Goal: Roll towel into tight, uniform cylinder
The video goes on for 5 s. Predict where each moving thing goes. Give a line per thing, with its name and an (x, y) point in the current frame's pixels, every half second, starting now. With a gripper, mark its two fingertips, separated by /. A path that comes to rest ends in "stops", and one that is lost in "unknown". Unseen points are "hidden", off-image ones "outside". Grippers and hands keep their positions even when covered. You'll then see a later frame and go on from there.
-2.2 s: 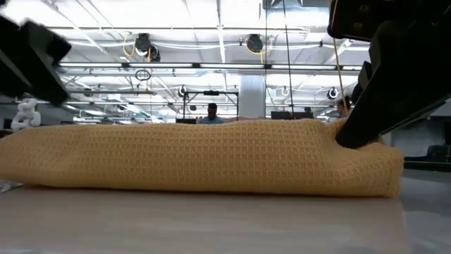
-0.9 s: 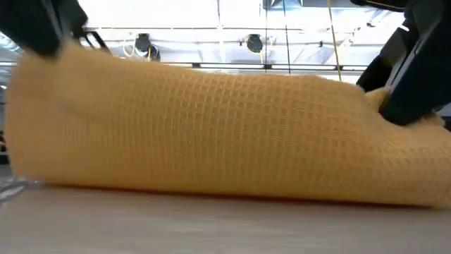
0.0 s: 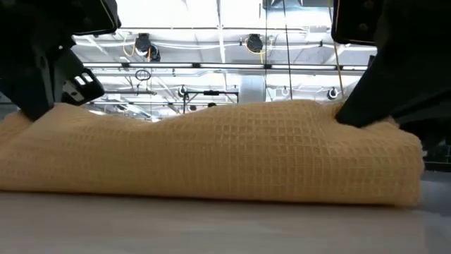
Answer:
yellow waffle-weave towel: (206, 154) (196, 159) (190, 158) (189, 160) (189, 164) (187, 167) (187, 167) (187, 167) (187, 168) (192, 169) (196, 166)
robot's left gripper: (53, 121)/(53, 120) (59, 144)/(59, 144) (63, 156)/(62, 155) (72, 155)/(71, 154) (71, 155)/(70, 154) (78, 151)/(66, 144) (69, 73)/(29, 49) (24, 143)/outside (61, 161)/outside (63, 175)/(46, 183) (54, 182)/(51, 184)
robot's right gripper: (346, 125)/(346, 126) (330, 137)/(330, 142) (334, 97)/(327, 120) (344, 101)/(311, 108) (311, 155)/(296, 140) (309, 188)/(295, 171) (314, 199)/(297, 177) (315, 201)/(297, 178) (316, 202)/(296, 177) (314, 176)/(295, 157) (306, 147)/(294, 138)

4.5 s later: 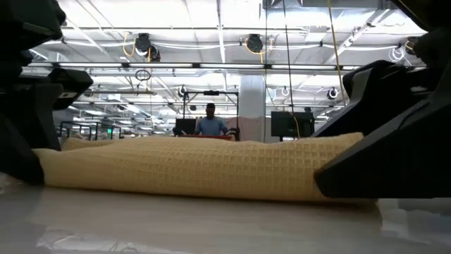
yellow waffle-weave towel: (192, 169) (196, 166) (200, 166) (201, 155) (197, 143) (193, 153) (193, 153) (189, 153) (189, 153) (184, 148) (175, 149)
robot's left gripper: (63, 175)/(46, 183) (54, 182)/(51, 184) (54, 183)/(51, 185) (41, 165)/(37, 166) (46, 103)/(41, 101) (86, 137)/(84, 137) (105, 142)/(104, 141) (104, 145)/(103, 145) (104, 145)/(103, 145) (91, 117)/(90, 115) (90, 135)/(90, 134)
robot's right gripper: (314, 176)/(295, 157) (306, 147)/(294, 138) (317, 136)/(299, 123) (303, 145)/(302, 144) (301, 125)/(301, 125) (280, 137)/(280, 137) (321, 82)/(317, 82) (328, 114)/(322, 116) (316, 139)/(310, 139) (281, 131)/(281, 131) (279, 143)/(279, 143)

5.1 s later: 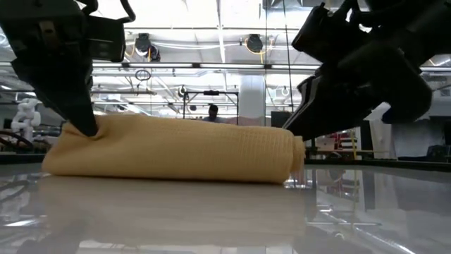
yellow waffle-weave towel: (173, 150) (171, 152) (166, 152) (162, 152) (164, 147) (164, 153) (164, 157) (164, 161) stops
robot's left gripper: (93, 136)/(93, 135) (92, 138)/(92, 136) (91, 125)/(92, 119) (110, 104)/(110, 101) (96, 127)/(95, 129) (112, 108)/(110, 108) (101, 141)/(99, 145) (114, 108)/(112, 108) (109, 151)/(106, 156) (105, 113)/(99, 113) (62, 125)/(39, 128)
robot's right gripper: (280, 141)/(279, 141) (274, 129)/(275, 127) (258, 147)/(259, 145) (251, 157)/(251, 157) (253, 110)/(253, 111) (251, 137)/(252, 137) (256, 112)/(257, 113) (222, 117)/(226, 120) (222, 168)/(223, 168) (238, 86)/(238, 92) (288, 140)/(277, 123)

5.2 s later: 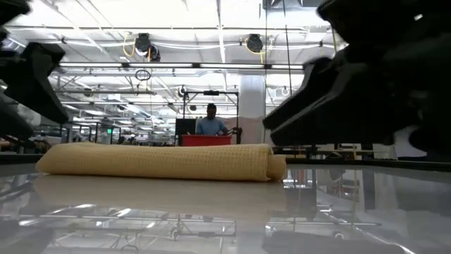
yellow waffle-weave towel: (161, 162) (162, 162) (163, 164) (163, 163) (150, 140) (153, 140) (162, 152) (169, 153) (169, 156) stops
robot's left gripper: (66, 122)/(33, 134) (72, 152)/(42, 175) (87, 159)/(68, 175) (82, 168)/(76, 173) (43, 122)/(40, 122) (74, 125)/(72, 125) (95, 148)/(94, 148) (108, 147)/(106, 147) (108, 156)/(106, 157) (115, 149)/(112, 150) (104, 104)/(101, 105)
robot's right gripper: (274, 137)/(266, 124) (264, 144)/(258, 135) (250, 169)/(245, 154) (246, 169)/(246, 166) (255, 115)/(255, 115) (251, 117)/(251, 117) (249, 133)/(249, 134) (247, 108)/(248, 111) (240, 132)/(240, 128) (228, 164)/(232, 162) (228, 166)/(232, 163)

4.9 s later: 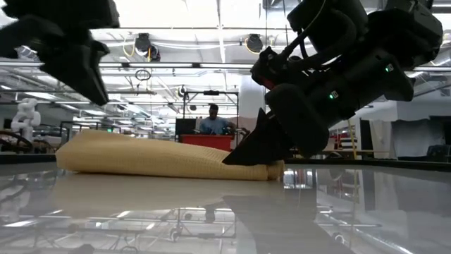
yellow waffle-weave towel: (168, 158) (168, 158) (168, 158) (170, 160) (173, 160) (174, 159) (174, 159) (173, 149) (174, 139) (178, 146) (182, 154)
robot's left gripper: (108, 104)/(105, 105) (49, 131)/(30, 135) (85, 152)/(56, 176) (86, 162)/(78, 170) (91, 164)/(87, 167) (92, 164)/(89, 168) (92, 165)/(88, 169) (74, 160)/(69, 162) (58, 92)/(51, 91) (103, 133)/(100, 133) (118, 145)/(116, 145)
robot's right gripper: (228, 166)/(232, 163) (227, 165)/(231, 163) (226, 165)/(229, 162) (226, 151)/(229, 149) (282, 147)/(271, 133) (271, 162)/(261, 138) (260, 175)/(256, 164) (263, 153)/(263, 153) (284, 85)/(284, 85) (271, 134)/(271, 134) (263, 151)/(262, 151)

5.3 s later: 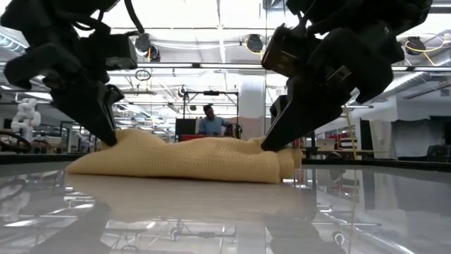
yellow waffle-weave towel: (185, 159) (183, 157) (183, 153) (182, 154) (179, 155) (177, 155) (189, 156) (195, 157) (194, 157) (192, 158) (189, 159)
robot's left gripper: (116, 144)/(114, 144) (104, 138)/(101, 138) (102, 124)/(99, 124) (90, 120)/(81, 119) (62, 124)/(49, 122) (72, 133)/(66, 133) (83, 144)/(79, 146) (92, 112)/(88, 112) (142, 93)/(137, 90) (172, 152)/(165, 154) (184, 145)/(186, 135)
robot's right gripper: (265, 147)/(263, 149) (293, 116)/(286, 122) (305, 119)/(302, 126) (312, 140)/(310, 150) (302, 134)/(302, 142) (296, 144)/(294, 150) (304, 137)/(300, 141) (388, 132)/(344, 156) (310, 122)/(307, 121) (275, 172)/(275, 171) (263, 167)/(263, 167)

